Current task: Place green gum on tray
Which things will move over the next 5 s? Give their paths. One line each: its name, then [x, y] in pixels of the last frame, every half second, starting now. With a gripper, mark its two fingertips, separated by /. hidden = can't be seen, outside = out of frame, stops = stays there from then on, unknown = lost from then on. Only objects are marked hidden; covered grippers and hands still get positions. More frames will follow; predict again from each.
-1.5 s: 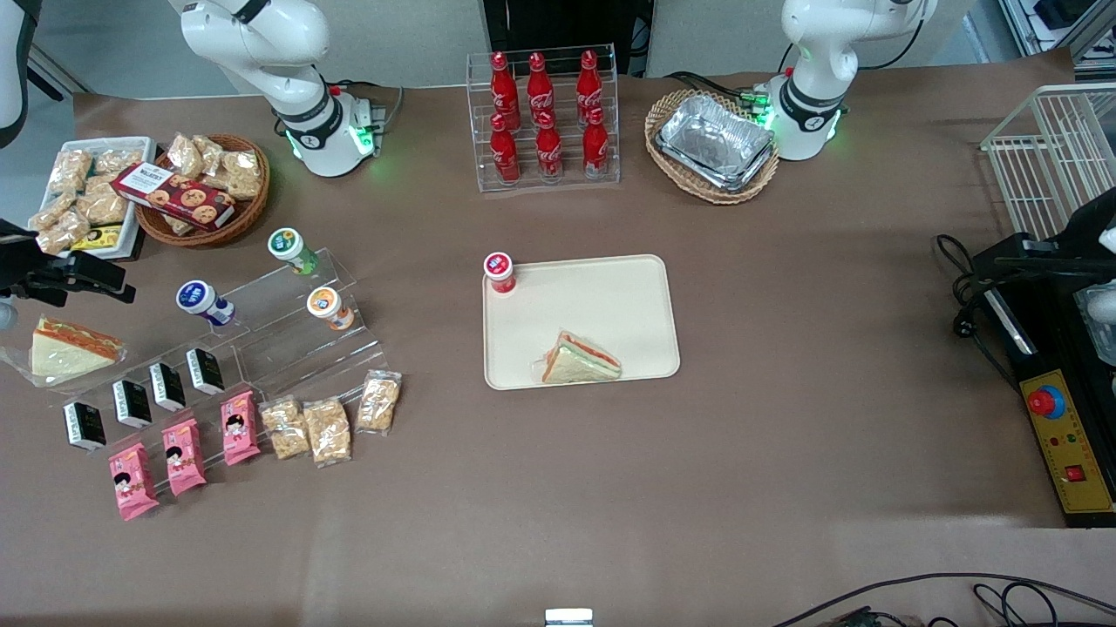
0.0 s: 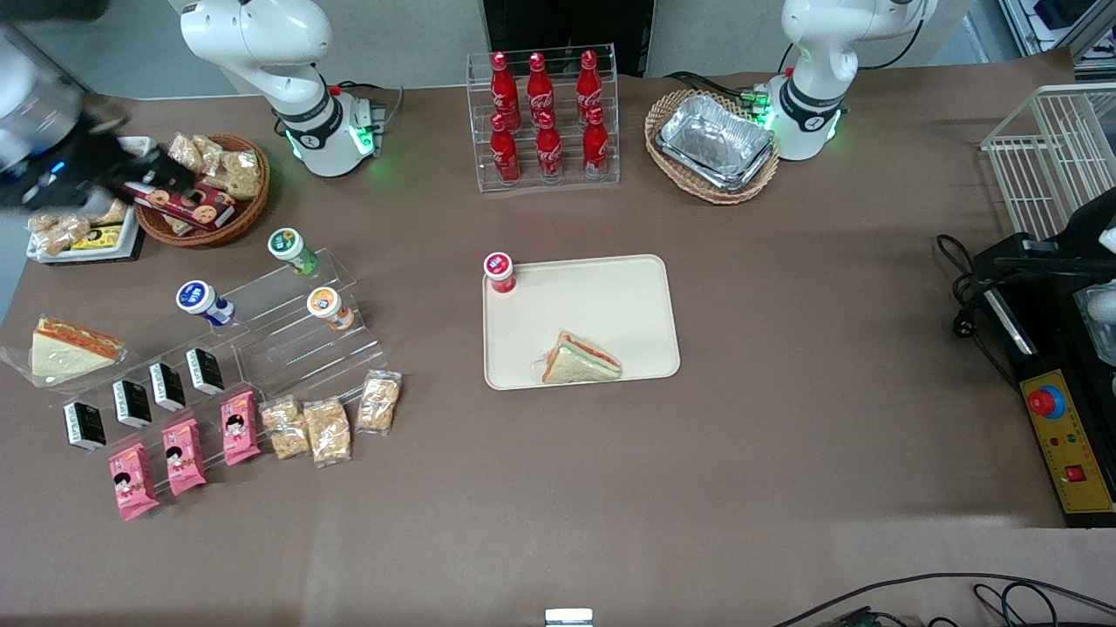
green gum bottle with white lid: [293, 251] [293, 251] [293, 251] [293, 251] [293, 251] [293, 251] [293, 251] [293, 250] [266, 219] [239, 188] [362, 207]
gripper: [139, 201]/[200, 199] [181, 169]/[240, 169] [183, 186]/[238, 187] [223, 226]/[273, 226] [254, 241]/[302, 242] [262, 247]/[308, 249] [273, 248]/[313, 250] [283, 250]/[311, 252] [259, 226]/[289, 227] [209, 177]/[245, 177] [348, 195]/[384, 201]

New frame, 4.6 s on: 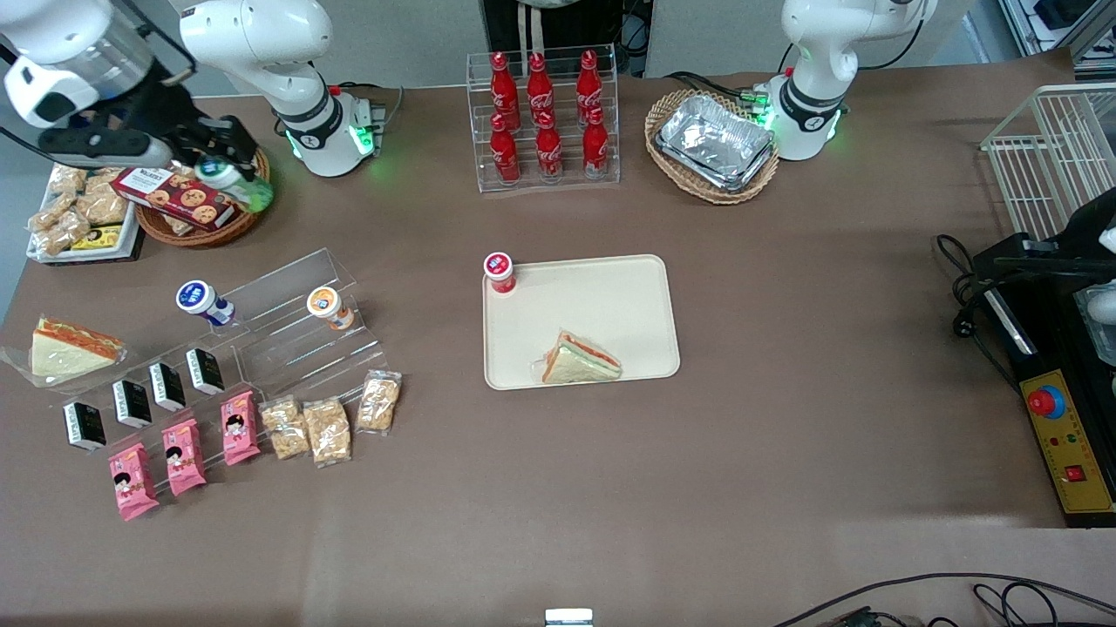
green gum bottle with white lid: [234, 183] [389, 213] [505, 269] hidden hidden hidden [532, 305] stops
gripper: [220, 177]/[255, 177] [376, 203]/[411, 209] [487, 254]/[518, 261] [519, 287]/[546, 294] [523, 294]/[549, 301] [520, 299]/[552, 308] [514, 298]/[556, 309] [445, 288]/[495, 301] [301, 286]/[359, 301] [187, 317]/[247, 326] [57, 320]/[122, 317]

